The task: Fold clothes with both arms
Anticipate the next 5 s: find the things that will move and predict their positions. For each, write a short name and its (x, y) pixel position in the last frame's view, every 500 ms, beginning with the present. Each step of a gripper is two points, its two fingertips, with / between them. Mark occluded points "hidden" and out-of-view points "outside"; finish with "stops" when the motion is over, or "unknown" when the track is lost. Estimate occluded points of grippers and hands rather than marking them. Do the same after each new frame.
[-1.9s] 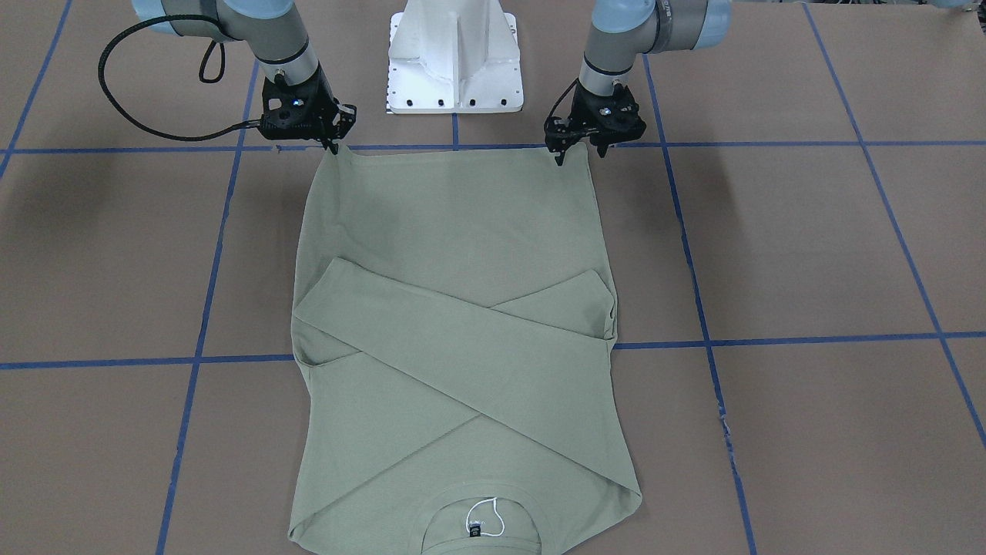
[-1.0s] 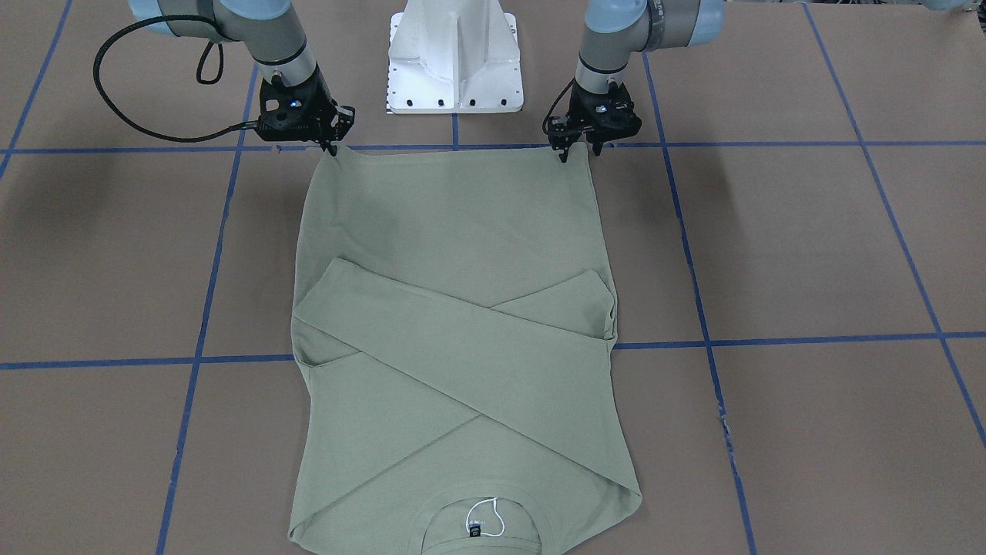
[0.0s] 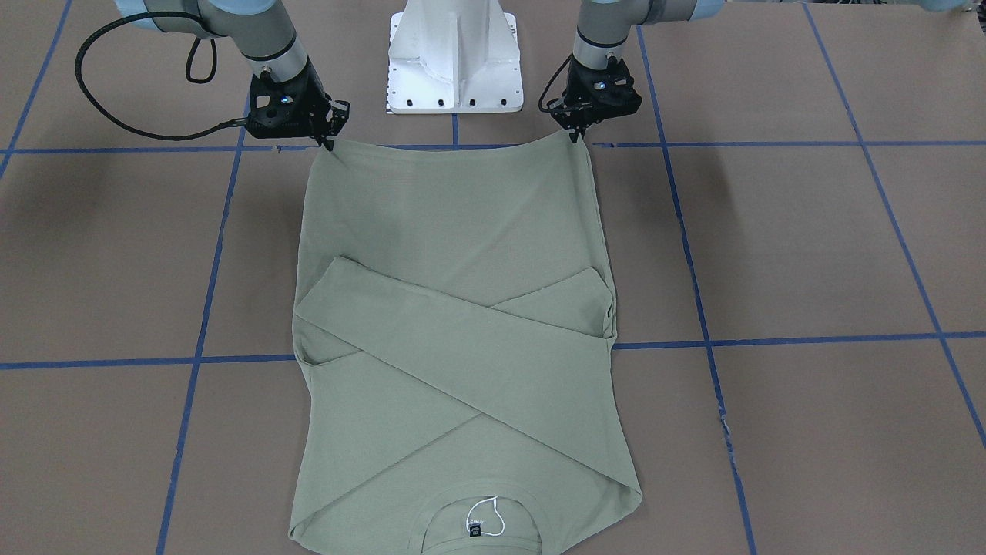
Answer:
green long-sleeved shirt: (458, 355) (455, 315) (453, 275) (453, 271) (456, 300) (459, 327) (459, 331) (459, 336) stops
robot's left gripper: (577, 139)/(574, 140) (572, 92)/(569, 92) (562, 46)/(559, 46) (580, 87)/(577, 87) (600, 154)/(596, 155) (620, 211)/(617, 212) (626, 269)/(622, 270) (632, 324)/(628, 325) (635, 342)/(631, 343) (645, 352)/(641, 353) (638, 362)/(634, 363)
robot's right gripper: (329, 149)/(327, 149) (301, 105)/(299, 105) (298, 61)/(296, 61) (296, 106)/(294, 107) (285, 176)/(283, 176) (289, 241)/(287, 241) (302, 322)/(299, 322) (296, 366)/(294, 365) (301, 386)/(299, 386) (300, 401)/(298, 401) (300, 404)/(298, 404)

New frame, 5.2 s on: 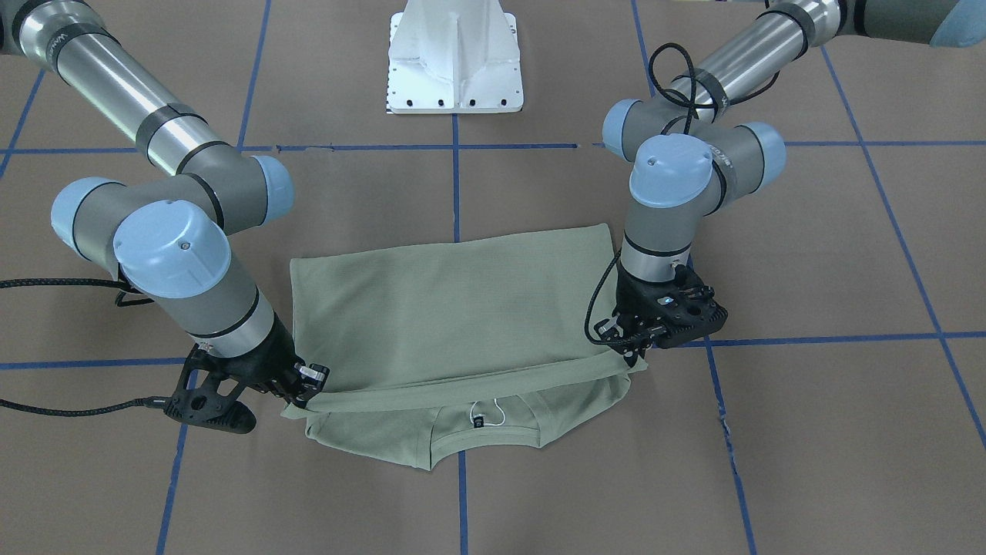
green long-sleeved shirt: (461, 341) (461, 341) (461, 341) (461, 341) (461, 341) (455, 337) (437, 325) (410, 298) (370, 251) (339, 214) (339, 214)
robot's left gripper: (634, 363)/(631, 364) (650, 360)/(626, 368) (669, 343)/(612, 359) (663, 328)/(607, 344) (660, 325)/(604, 340) (659, 324)/(603, 339) (654, 322)/(597, 336) (652, 321)/(595, 335) (647, 317)/(591, 331) (635, 308)/(579, 320) (568, 247)/(517, 255)
robot's right gripper: (303, 403)/(300, 403) (316, 402)/(286, 398) (323, 343)/(265, 341) (318, 284)/(266, 283) (326, 272)/(278, 271) (318, 268)/(303, 268) (301, 257)/(299, 256) (271, 187)/(269, 187) (277, 101)/(275, 101) (282, 74)/(268, 73) (295, 91)/(249, 88)

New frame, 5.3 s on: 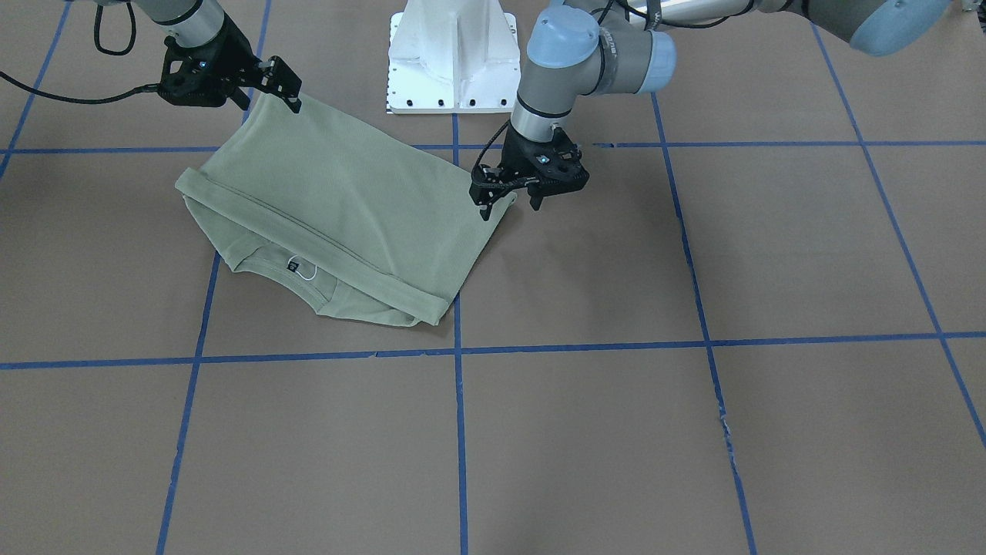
green long-sleeved shirt: (339, 214) (339, 214) (339, 214) (339, 214) (351, 220) (378, 241) (401, 275) (424, 309) (432, 325) stops
robot's left gripper: (531, 208)/(485, 217) (516, 189)/(475, 199) (515, 192)/(482, 201) (510, 196)/(490, 201) (506, 208)/(503, 209) (542, 264)/(538, 266) (561, 332)/(557, 333) (544, 407)/(539, 408) (527, 447)/(521, 448) (576, 455)/(521, 461) (632, 385)/(576, 385)
robot's right gripper: (298, 112)/(251, 110) (305, 126)/(258, 125) (308, 129)/(261, 128) (307, 132)/(260, 131) (304, 135)/(257, 133) (296, 140)/(249, 138) (293, 143)/(246, 141) (297, 151)/(250, 148) (300, 151)/(253, 149) (313, 162)/(266, 159) (349, 187)/(301, 185)

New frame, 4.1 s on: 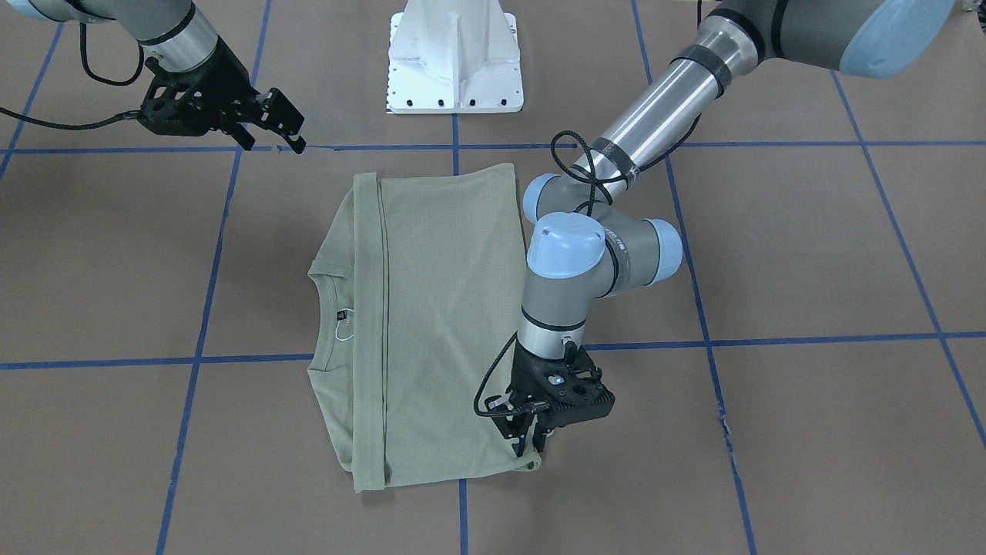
robot's left gripper: (532, 450)/(520, 452) (589, 445)/(530, 450) (637, 368)/(581, 368) (617, 280)/(559, 275) (608, 261)/(550, 255) (604, 259)/(547, 253) stops
robot's right gripper: (302, 152)/(255, 149) (318, 168)/(271, 165) (360, 193)/(310, 191) (399, 211)/(347, 211) (395, 211)/(344, 211) (385, 213)/(334, 213) (379, 215)/(328, 215) (354, 219)/(302, 220) (314, 213)/(260, 213) (356, 213)/(302, 218) (367, 205)/(316, 210)

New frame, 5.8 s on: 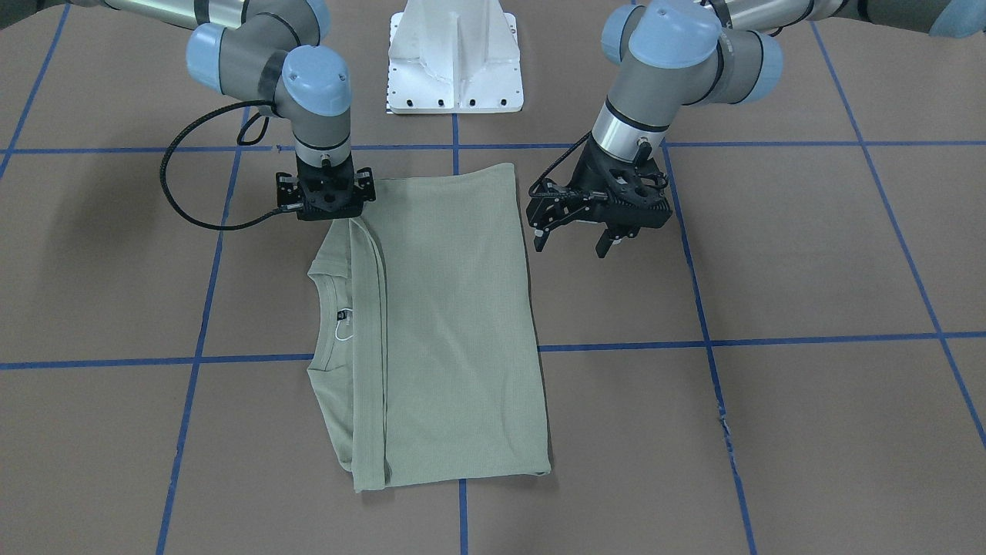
robot's right gripper: (354, 213)/(302, 217) (314, 216)/(261, 219) (319, 223)/(263, 227) (364, 253)/(308, 260) (356, 281)/(300, 289) (361, 295)/(306, 304) (355, 306)/(299, 315) (322, 315)/(265, 326) (318, 323)/(258, 334) (361, 340)/(301, 354) (381, 347)/(324, 363)

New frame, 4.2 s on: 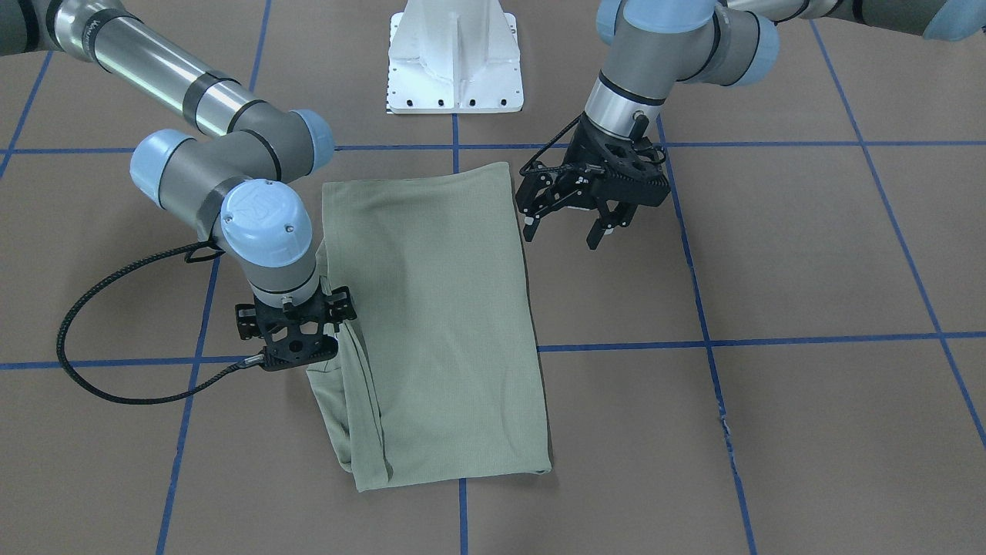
robot's right gripper: (335, 329)/(274, 341) (380, 347)/(321, 363) (377, 346)/(321, 362) (370, 346)/(315, 362) (357, 350)/(301, 366) (335, 363)/(276, 379) (318, 370)/(258, 384) (340, 376)/(279, 392) (363, 397)/(302, 414) (364, 418)/(304, 435) (345, 434)/(282, 450)

